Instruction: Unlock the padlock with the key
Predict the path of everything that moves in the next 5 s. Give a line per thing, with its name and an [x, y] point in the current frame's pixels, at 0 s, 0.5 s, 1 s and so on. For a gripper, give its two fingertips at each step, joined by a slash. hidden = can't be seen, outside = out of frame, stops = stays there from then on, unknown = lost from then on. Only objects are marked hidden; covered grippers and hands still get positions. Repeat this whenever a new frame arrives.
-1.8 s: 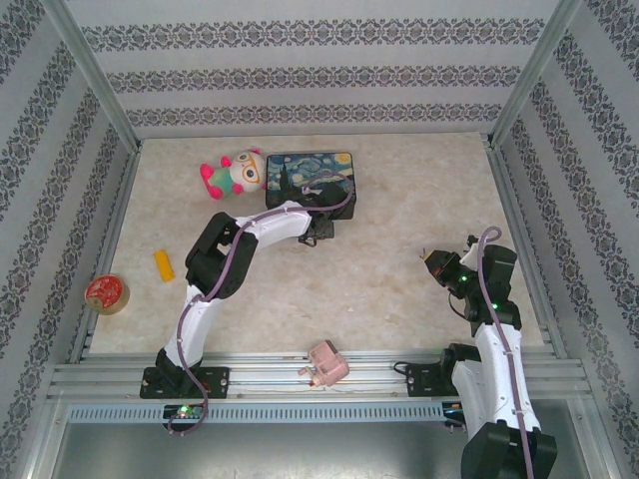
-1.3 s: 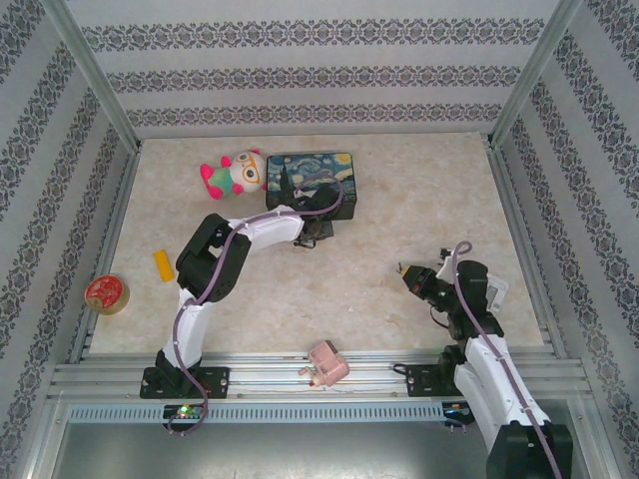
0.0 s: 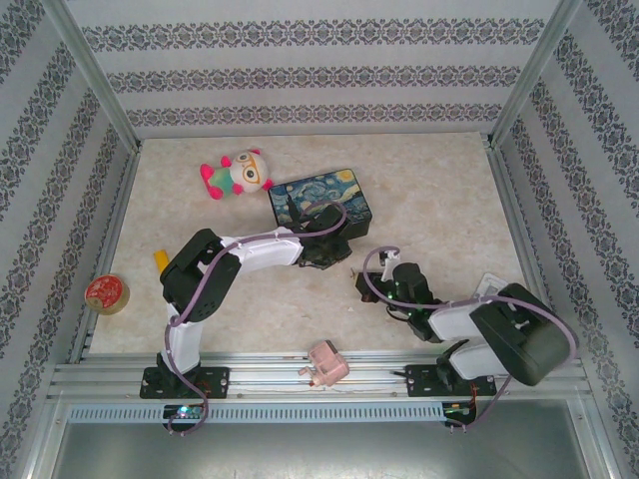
small metal key: [352, 271] [347, 262] [347, 264] [348, 264] [348, 263] [347, 261] [346, 260] [345, 258] [345, 255] [347, 251] [355, 249]
robot's left gripper: [338, 256]/[344, 253] [338, 255]/[344, 252] [339, 255]/[345, 251] [339, 255]/[345, 251] [339, 255]/[345, 251] [339, 254]/[345, 250] [339, 252]/[345, 249] [339, 252]/[345, 248] [339, 251]/[344, 248] [342, 249]/[347, 245] [348, 246]/[354, 240]
robot's right gripper: [356, 275]/[356, 275] [347, 264]/[347, 264] [351, 267]/[351, 267] [353, 268]/[353, 268] [351, 266]/[351, 266] [350, 266]/[350, 266] [351, 262]/[351, 262] [350, 260]/[350, 260] [347, 255]/[348, 255] [352, 253]/[352, 253] [358, 249]/[358, 250]

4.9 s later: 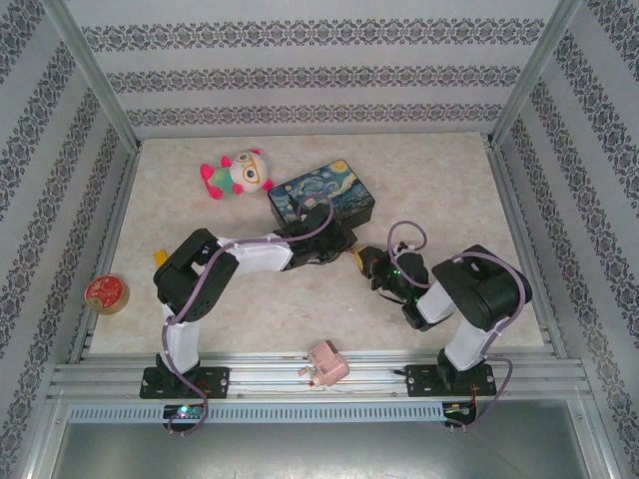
Starry Night tin box: [321, 201] [324, 199] [325, 198] [324, 201] [325, 200] [328, 197] [331, 194] [333, 191] stops
robot's left gripper: [347, 246]/[353, 241] [351, 242]/[356, 237] [353, 240]/[354, 238] [348, 246]/[350, 245] [339, 250]/[348, 243] [324, 240]/[345, 233] [340, 231]/[357, 228] [346, 242]/[367, 242] [338, 241]/[358, 240] [345, 234]/[359, 233] [355, 228]/[359, 227]
robot's right gripper: [357, 250]/[357, 250] [361, 246]/[361, 247] [364, 245]/[364, 245] [369, 232]/[372, 243] [381, 248]/[391, 256] [361, 264]/[371, 265] [375, 256]/[386, 258] [388, 256]/[405, 261] [396, 254]/[415, 260] [395, 255]/[414, 260] [392, 258]/[407, 261]

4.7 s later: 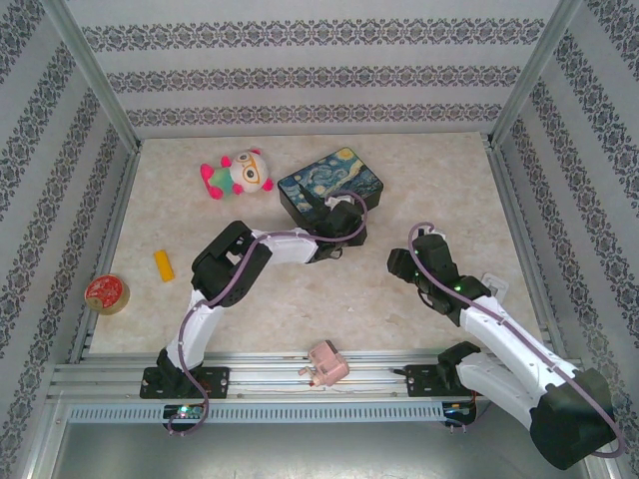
brass padlock: hidden hidden [349, 238] [348, 239] hidden hidden hidden hidden hidden [343, 220] [343, 222]
small metal key: hidden hidden [354, 252] [353, 252] [351, 250] [350, 247] [349, 243] [349, 237] [348, 234] [348, 232] [352, 231]
robot's left gripper: [351, 230]/[359, 229] [355, 231]/[357, 230] [349, 243]/[352, 242] [349, 243]/[352, 242] [350, 243]/[352, 241] [350, 244]/[356, 240] [343, 245]/[355, 236] [340, 230]/[348, 225] [345, 226]/[347, 225] [344, 226]/[345, 225] [341, 232]/[346, 227]
robot's right gripper: [395, 256]/[414, 262] [383, 260]/[395, 260] [362, 268]/[369, 266] [352, 259]/[359, 257] [351, 253]/[354, 251] [357, 246]/[357, 246] [352, 245]/[352, 245] [350, 239]/[351, 239] stops

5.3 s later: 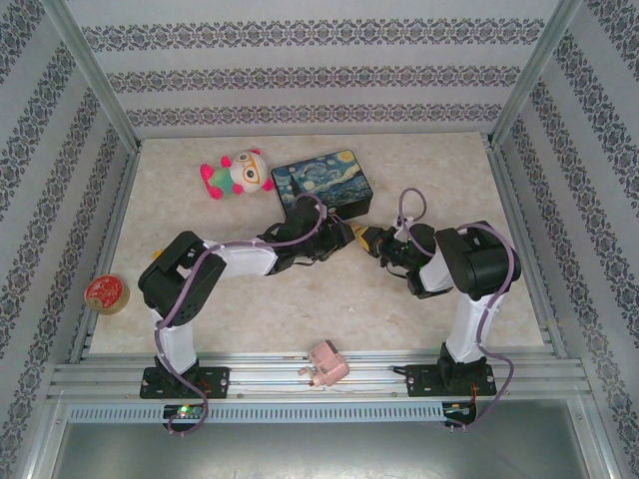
brass padlock: [343, 224] [343, 229] [342, 230] [341, 230] [341, 230] [337, 230] [333, 229] [336, 223] [357, 215] [377, 225] [384, 264]
small metal key: [354, 230] [349, 240] [347, 244] [346, 244] [346, 244] [336, 244] [327, 242] [326, 234] [348, 223] [372, 236] [382, 276]
robot's left gripper: [341, 246]/[353, 237] [318, 219]/[347, 210] [283, 203]/[316, 198] [278, 199]/[310, 196] [279, 199]/[311, 196] [279, 200]/[311, 195] [279, 206]/[309, 198] [279, 208]/[309, 199] [279, 208]/[309, 200] [279, 206]/[303, 201] [278, 205]/[303, 201]
robot's right gripper: [359, 232]/[359, 233] [352, 226]/[358, 231] [355, 232]/[364, 234] [343, 220]/[350, 221] [335, 224]/[342, 224] [336, 223]/[336, 223] [333, 222]/[334, 222] [338, 217]/[339, 217] [363, 209]/[363, 209] [384, 230]/[385, 230] [381, 250]/[397, 256]

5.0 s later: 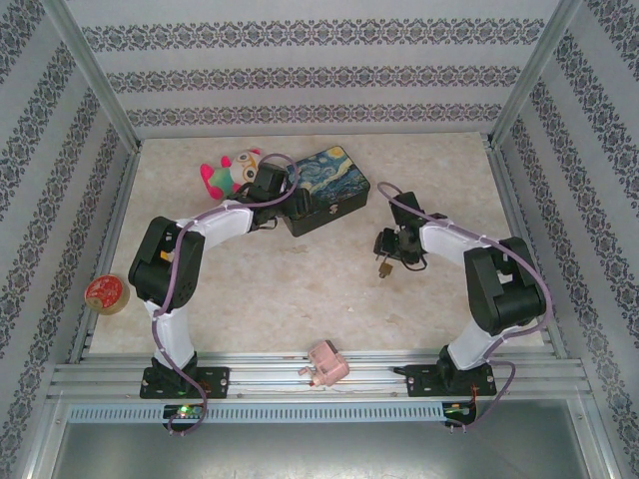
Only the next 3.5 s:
Starry Night tin box: [321, 191] [321, 191] [321, 191] [321, 198] [321, 205] stops
robot's left gripper: [278, 205]/[303, 201] [277, 205]/[304, 200] [279, 205]/[301, 200] [277, 212]/[296, 207] [239, 216]/[271, 208] [188, 231]/[225, 229] [186, 234]/[221, 234] [189, 218]/[223, 219]
robot's right gripper: [381, 250]/[398, 255] [371, 171]/[396, 178] [354, 175]/[364, 178] [357, 205]/[367, 208] [381, 207]/[413, 213] [429, 234]/[467, 238] [425, 227]/[460, 230] [421, 219]/[454, 221]

